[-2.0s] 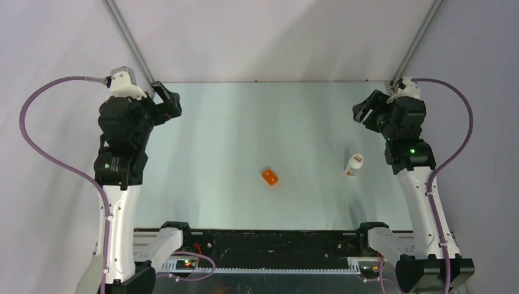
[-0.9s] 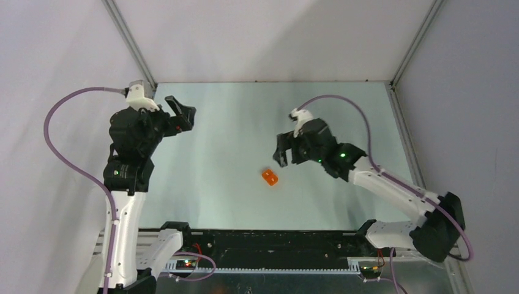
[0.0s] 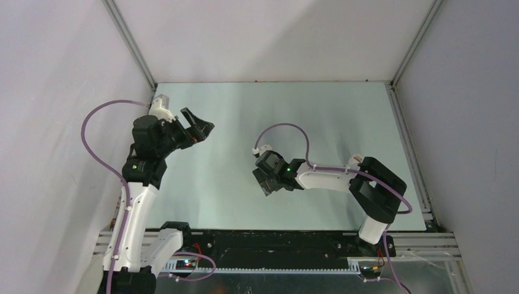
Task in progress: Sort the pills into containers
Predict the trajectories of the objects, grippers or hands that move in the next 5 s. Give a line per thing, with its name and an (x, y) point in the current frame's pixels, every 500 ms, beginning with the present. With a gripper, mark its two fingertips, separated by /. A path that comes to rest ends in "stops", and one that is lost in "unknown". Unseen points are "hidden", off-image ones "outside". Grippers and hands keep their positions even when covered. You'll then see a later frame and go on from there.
orange pill box: hidden hidden (268, 176) (259, 163) (257, 152) stops
robot's left gripper: (194, 131)/(212, 124) (200, 132)/(215, 124) (206, 140)/(220, 131) (231, 154)/(243, 145) (247, 153)/(256, 146) (251, 150)/(257, 146) stops
robot's right gripper: (266, 188)/(280, 179) (267, 184)/(279, 175) (270, 183)/(277, 177) (258, 171)/(265, 166) (254, 160)/(262, 157) (254, 156)/(262, 155) (254, 157)/(261, 155) (261, 148)/(274, 147) (252, 160)/(270, 153) (260, 155)/(278, 150) (277, 150)/(281, 150)

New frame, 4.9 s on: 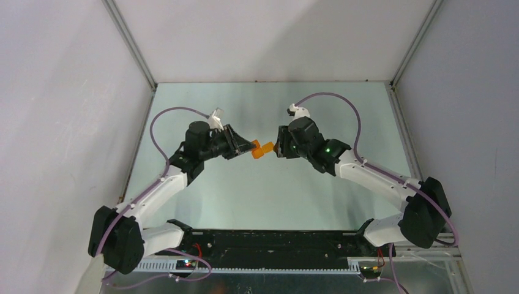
orange pill box: (259, 149) (259, 149) (258, 148) (258, 148) (261, 147) (276, 164) (281, 172) stops
robot's left gripper: (252, 147)/(255, 146) (252, 146)/(255, 145) (252, 146)/(254, 144) (252, 145)/(254, 144) (246, 147)/(259, 141) (237, 148)/(253, 142) (236, 151)/(252, 145) (234, 147)/(251, 143) stops
robot's right gripper: (275, 148)/(284, 147) (270, 148)/(283, 148) (264, 141)/(277, 140) (265, 145)/(269, 145) (270, 145)/(270, 145) (285, 159)/(285, 159) (286, 169)/(295, 168) (316, 149)/(335, 150) (353, 154)/(375, 162) (349, 161)/(368, 167) (347, 161)/(359, 167)

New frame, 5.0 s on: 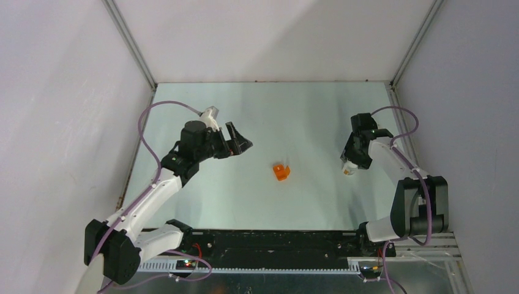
white pill bottle: (351, 165) (329, 162) (292, 157) (290, 157) (292, 159) (292, 165) stops
robot's left gripper: (234, 147)/(251, 143) (247, 152)/(265, 156) (272, 149)/(284, 167) (279, 152)/(289, 169) (285, 158)/(290, 169) (289, 167)/(291, 178) (291, 168)/(291, 179) (290, 165)/(290, 175) stops
robot's right gripper: (346, 161)/(358, 167) (328, 155)/(339, 161) (291, 152)/(301, 157) (286, 153)/(294, 159) (283, 151)/(296, 159) (293, 152)/(306, 150) (291, 163)/(297, 157) (289, 159)/(295, 153) (289, 160)/(296, 152) (291, 160)/(297, 152) (292, 153)/(295, 149)

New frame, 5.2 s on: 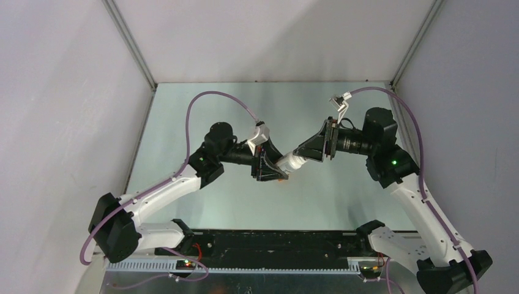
white pill bottle: (290, 163) (289, 164) (286, 165) (286, 161) (282, 150) (278, 142) stops
robot's left gripper: (289, 164)/(289, 176) (288, 165)/(287, 177) (286, 166)/(286, 178) (285, 165)/(285, 176) (281, 158)/(284, 170) (273, 142)/(280, 152) (273, 140)/(280, 149) (273, 139)/(281, 149) (267, 135)/(279, 152) (276, 144)/(282, 157) (276, 144)/(282, 156)
robot's right gripper: (294, 150)/(298, 146) (294, 151)/(304, 143) (296, 158)/(308, 149) (307, 148)/(317, 145) (304, 145)/(317, 144) (286, 136)/(302, 139) (276, 130)/(290, 135) (272, 131)/(280, 135) (276, 132)/(284, 131) (274, 139)/(280, 136) (272, 136)/(278, 134)

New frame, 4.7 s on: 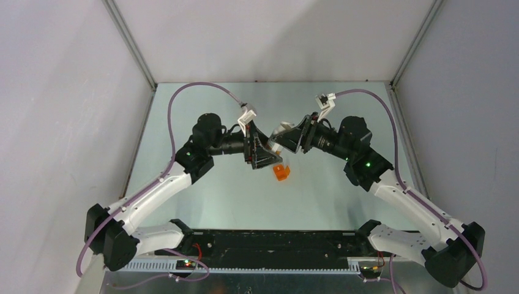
white pill bottle: (277, 141) (277, 141) (278, 143) (278, 147) (274, 158) (272, 168) (272, 175) stops
robot's left gripper: (277, 145)/(282, 158) (278, 147)/(281, 155) (278, 150)/(281, 158) (277, 155)/(279, 164) (269, 166)/(274, 174) (263, 180)/(270, 187) stops
robot's right gripper: (273, 137)/(279, 134) (272, 136)/(278, 134) (288, 130)/(299, 129) (296, 130)/(305, 131) (311, 134)/(323, 139) (321, 145)/(333, 151) (325, 149)/(336, 156) (326, 152)/(336, 159) (326, 153)/(336, 160) stops

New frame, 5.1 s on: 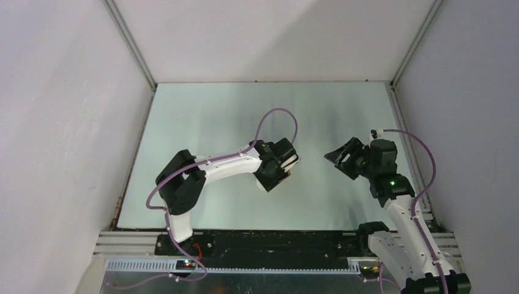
robot's left gripper: (261, 180)/(268, 189) (262, 176)/(269, 185) (262, 178)/(269, 188) (260, 176)/(267, 186) (261, 175)/(268, 185) (262, 174)/(268, 184) (261, 174)/(266, 185) (260, 172)/(266, 183) (260, 172)/(265, 183) (258, 171)/(263, 182) (257, 169)/(264, 179)

